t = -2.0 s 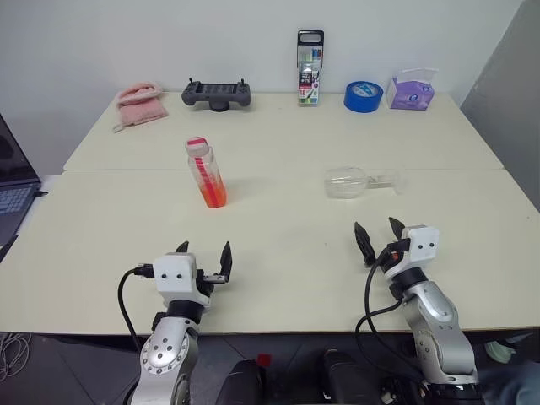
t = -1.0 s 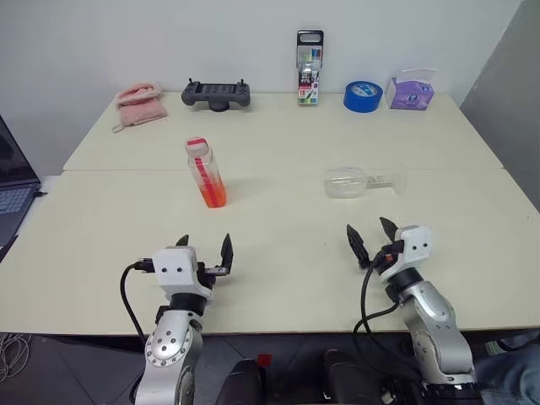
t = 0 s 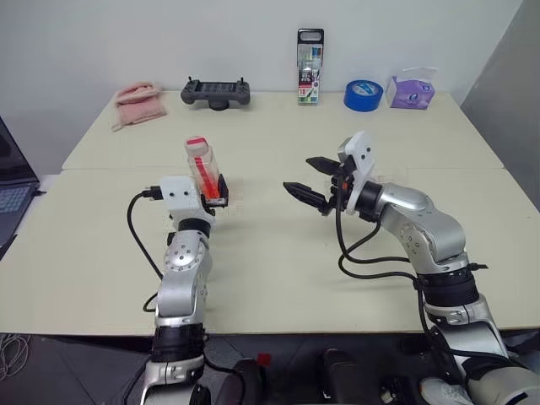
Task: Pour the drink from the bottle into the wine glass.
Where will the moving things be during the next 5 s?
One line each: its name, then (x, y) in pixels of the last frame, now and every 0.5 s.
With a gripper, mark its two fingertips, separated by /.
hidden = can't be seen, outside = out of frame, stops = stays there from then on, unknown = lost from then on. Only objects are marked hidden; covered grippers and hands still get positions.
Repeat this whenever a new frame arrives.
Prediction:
clear bottle with orange drink: (207, 174) (207, 174) (207, 174) (208, 172) (239, 187) (288, 213) (300, 223) (319, 242) (315, 218) (307, 200) (305, 200)
bottle cap with red stripe: (197, 146) (196, 145) (196, 145) (201, 144) (234, 157) (288, 181) (302, 192) (328, 213) (321, 189) (310, 170) (309, 170)
left gripper: (182, 177)/(221, 173) (181, 159)/(223, 156) (181, 149)/(224, 147) (193, 148)/(218, 146) (228, 160)/(251, 170) (286, 182)/(306, 208) (303, 191)/(326, 218) (334, 208)/(353, 245) (323, 186)/(343, 218) (309, 169)/(327, 199) (307, 169)/(326, 197)
right gripper: (283, 183)/(305, 159) (280, 186)/(302, 163) (276, 188)/(298, 165) (278, 192)/(300, 169) (277, 193)/(297, 165) (274, 194)/(288, 166) (290, 203)/(296, 180) (322, 229)/(311, 199) (321, 229)/(303, 176) (287, 186)/(310, 150) (290, 173)/(312, 151)

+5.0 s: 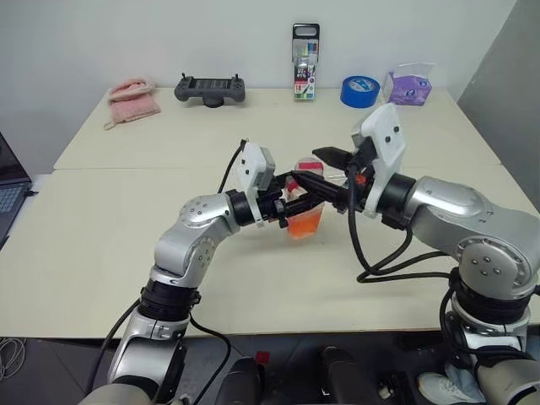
clear bottle with orange drink: (305, 200) (318, 207) (314, 199) (319, 197) (312, 192) stops
bottle cap with red stripe: (309, 170) (325, 176) (318, 169) (324, 166) (316, 162) stops
left gripper: (307, 169)/(326, 197) (325, 174)/(348, 200) (320, 167)/(343, 192) (324, 165)/(349, 190) (314, 162)/(337, 186) stops
right gripper: (290, 173)/(312, 151) (310, 186)/(316, 162) (312, 185)/(304, 158) (324, 180)/(316, 132) (312, 168)/(337, 126) (302, 161)/(337, 139) (299, 165)/(327, 150) (307, 174)/(320, 151) (306, 183)/(304, 152) (307, 179)/(305, 140) (297, 176)/(305, 139)

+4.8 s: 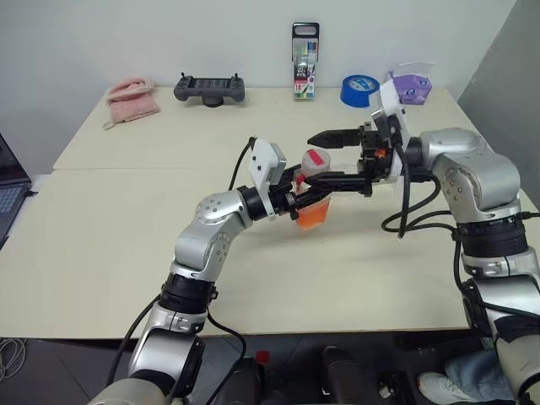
clear bottle with orange drink: (313, 192) (314, 192) (311, 191) (310, 192) (313, 194) (314, 192) (314, 192) (313, 192) (305, 191) (261, 181) (217, 172)
bottle cap with red stripe: (316, 161) (316, 161) (315, 159) (315, 159) (316, 163) (317, 160) (338, 124) (387, 121) (419, 220) (421, 222) (422, 225)
left gripper: (314, 162)/(337, 185) (315, 162)/(337, 185) (313, 161)/(336, 184) (313, 163)/(336, 186) (315, 164)/(337, 186) (315, 162)/(339, 183) (315, 161)/(340, 181) (315, 161)/(340, 182) (306, 160)/(330, 179) (257, 151)/(283, 164) (208, 143)/(235, 150)
right gripper: (304, 181)/(307, 141) (286, 170)/(301, 135) (288, 170)/(305, 134) (305, 175)/(317, 139) (310, 181)/(321, 144) (307, 171)/(316, 146) (325, 128)/(338, 111) (373, 120)/(393, 110) (396, 216)/(414, 211) (335, 209)/(356, 193) (274, 203)/(297, 176)

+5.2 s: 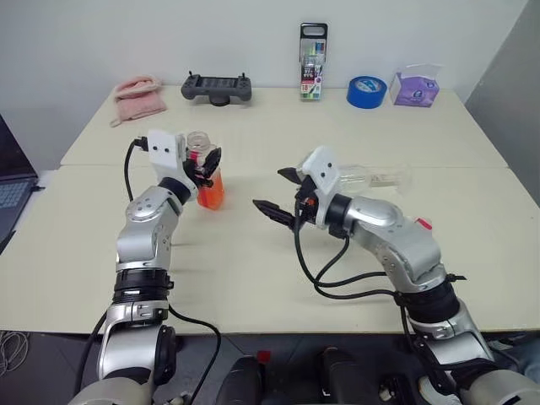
clear bottle with orange drink: (205, 171) (196, 177) (192, 179) (192, 179) (189, 181) (190, 181) (182, 183) (190, 180) (193, 181) (192, 182) (189, 182)
clear wine glass: (366, 180) (361, 180) (361, 180) (361, 180) (357, 179) (358, 180) (331, 156) (289, 166) (297, 176) stops
left gripper: (194, 143)/(220, 148) (174, 153)/(212, 155) (169, 169)/(209, 173) (181, 212)/(216, 218) (276, 224)/(300, 249) (277, 223)/(302, 247) (258, 223)/(285, 245) (245, 238)/(273, 260) (243, 239)/(271, 259) (242, 236)/(269, 255) (226, 230)/(256, 245)
right gripper: (252, 201)/(278, 171) (261, 201)/(285, 172) (273, 198)/(297, 170) (338, 197)/(361, 165) (358, 205)/(371, 166) (361, 190)/(364, 172) (333, 173)/(338, 161) (286, 179)/(296, 174) (290, 193)/(302, 189) (287, 200)/(305, 193) (293, 214)/(316, 194)

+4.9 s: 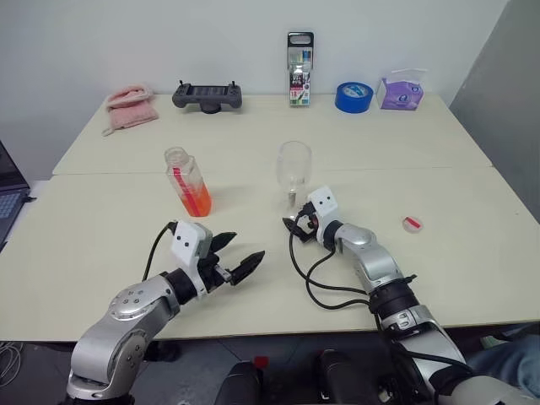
clear bottle with orange drink: (189, 182) (189, 182) (190, 181) (191, 181) (201, 166) (219, 142) (236, 118) (255, 119) (257, 115) (257, 109) (257, 105)
left gripper: (237, 234)/(265, 251) (181, 215)/(218, 222) (158, 181)/(199, 186) (165, 167)/(205, 169) (187, 149)/(221, 153) (215, 125)/(243, 135) (242, 102)/(265, 116) (277, 100)/(280, 119) (285, 102)/(279, 124) (289, 99)/(278, 121) (289, 97)/(278, 119)
right gripper: (283, 219)/(308, 202) (334, 195)/(350, 164) (341, 171)/(350, 130) (339, 169)/(346, 126) (339, 176)/(351, 136) (344, 181)/(363, 146) (348, 187)/(375, 157) (343, 187)/(370, 156) (343, 185)/(370, 155) (341, 185)/(369, 154) (338, 188)/(365, 156)

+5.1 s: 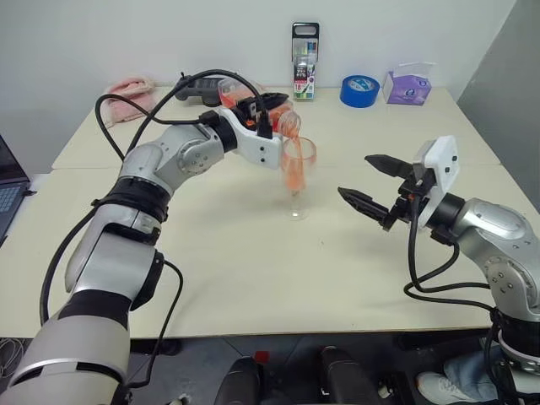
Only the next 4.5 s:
clear bottle with orange drink: (256, 105) (256, 104) (256, 104) (257, 110) (257, 117) (228, 142) (199, 166) (179, 183) stops
left gripper: (289, 96)/(278, 119) (289, 96)/(278, 119) (289, 98)/(278, 120) (287, 97)/(281, 121) (283, 96)/(285, 121) (239, 119)/(250, 136) (195, 142)/(215, 150) (158, 155)/(193, 158) (145, 150)/(189, 153) (138, 146)/(185, 149)
right gripper: (337, 188)/(364, 157) (334, 186)/(361, 155) (334, 186)/(360, 155) (331, 184)/(358, 154) (329, 181)/(355, 151) (305, 190)/(326, 153) (281, 198)/(296, 155) (268, 199)/(280, 154) (269, 193)/(282, 148) (272, 189)/(285, 145)

